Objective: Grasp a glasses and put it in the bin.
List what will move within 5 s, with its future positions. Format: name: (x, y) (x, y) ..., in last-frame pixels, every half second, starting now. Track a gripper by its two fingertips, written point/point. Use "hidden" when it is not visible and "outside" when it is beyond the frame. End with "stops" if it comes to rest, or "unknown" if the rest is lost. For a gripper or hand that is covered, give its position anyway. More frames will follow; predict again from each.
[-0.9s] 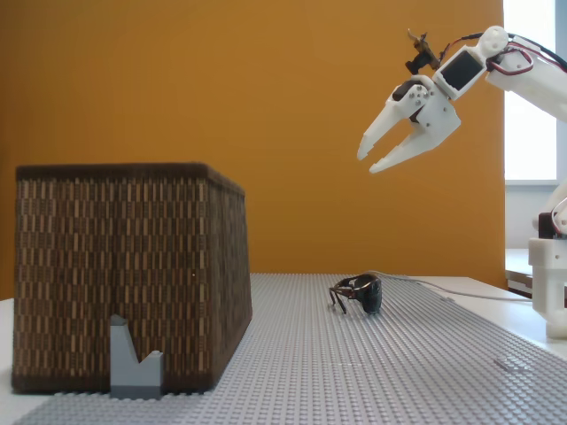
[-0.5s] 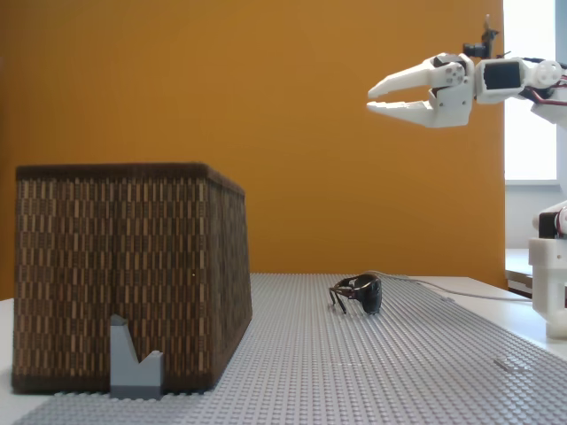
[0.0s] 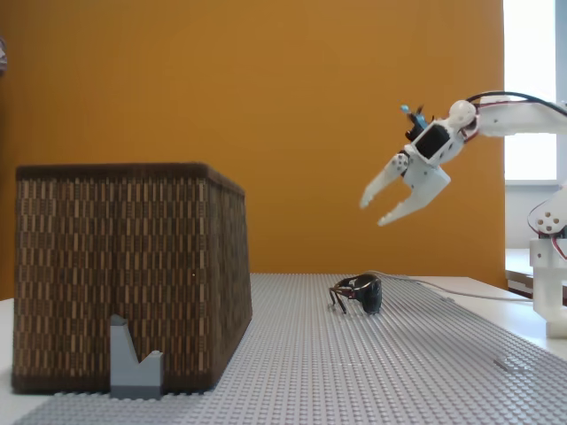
dark sunglasses: (358, 293) (358, 293) (358, 293) (336, 235) (299, 121) (223, 158) hidden hidden hidden hidden hidden
gripper: (373, 223)/(361, 210) (397, 278)/(374, 264) (382, 295)/(372, 290) (362, 247)/(362, 247) (325, 124)/(325, 124) (254, 171)/(254, 171) (230, 189)/(228, 187) (230, 182)/(214, 159) (312, 21)/outside outside outside

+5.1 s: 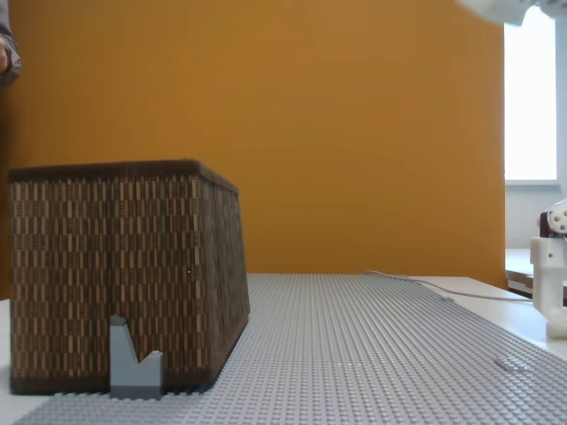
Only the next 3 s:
gripper: outside (366, 106)/(359, 82) (371, 174)/(361, 161) (375, 172)/(375, 172) (374, 172)/(374, 172) (371, 175)/(371, 175) (368, 176)/(368, 176)

